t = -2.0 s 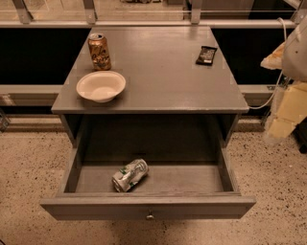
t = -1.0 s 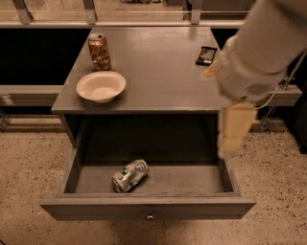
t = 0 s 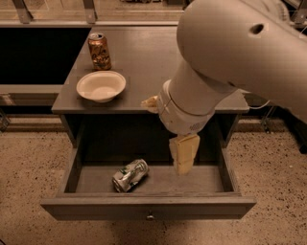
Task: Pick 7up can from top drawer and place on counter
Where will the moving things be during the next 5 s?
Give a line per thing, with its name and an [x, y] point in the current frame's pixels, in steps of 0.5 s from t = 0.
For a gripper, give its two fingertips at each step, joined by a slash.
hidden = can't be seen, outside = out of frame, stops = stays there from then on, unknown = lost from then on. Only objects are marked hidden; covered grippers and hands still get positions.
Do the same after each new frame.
robot gripper with yellow fingers: [141, 104]/[181, 174] [128, 101]/[162, 168] [122, 106]/[154, 172] [115, 123]/[147, 183] [106, 143]/[139, 196] [103, 146]/[139, 199] [104, 146]/[139, 199] [109, 146]/[140, 195] [116, 147]/[143, 189] [120, 150]/[144, 186] [118, 158]/[143, 191]

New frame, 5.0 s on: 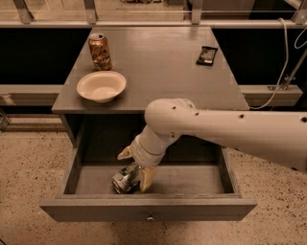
silver and green 7up can: [130, 177] [130, 177] [131, 178] [132, 178] [137, 171] [147, 158] [162, 139] [169, 126] [177, 115] [182, 108] [183, 107]
robot gripper with yellow fingers: [118, 158]/[143, 191] [114, 164]/[139, 194] [116, 169]/[137, 194] [120, 171]/[136, 193] [126, 163]/[141, 187] [136, 149]/[149, 175] [149, 130]/[162, 157] [156, 117]/[168, 143] [164, 104]/[173, 132] [171, 97]/[175, 123] [172, 96]/[176, 122]

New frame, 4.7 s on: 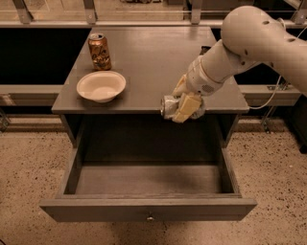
silver and green 7up can: [183, 107] [183, 107] [183, 107] [183, 107] [183, 107] [183, 107] [183, 107] [180, 108] [170, 111] [188, 104] [190, 85]
robot gripper with yellow fingers: [172, 96]/[176, 122] [172, 96]/[176, 122] [172, 96]/[176, 122] [172, 96]/[176, 122] [172, 96]/[176, 122] [172, 96]/[176, 122] [172, 96]/[176, 122] [169, 96]/[174, 123] [161, 98]/[166, 126] [179, 92]/[184, 119] [180, 71]/[186, 100]

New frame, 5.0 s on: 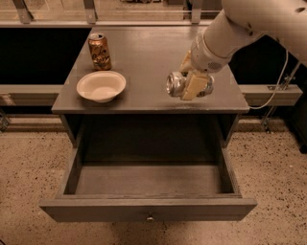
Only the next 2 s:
silver and green 7up can: [190, 85] [181, 77] [174, 78] [170, 82] [170, 83]
robot gripper with yellow fingers: [180, 71]/[186, 100] [172, 63]/[176, 91] [167, 65]/[168, 91] [164, 68]/[164, 94] [164, 62]/[164, 98]

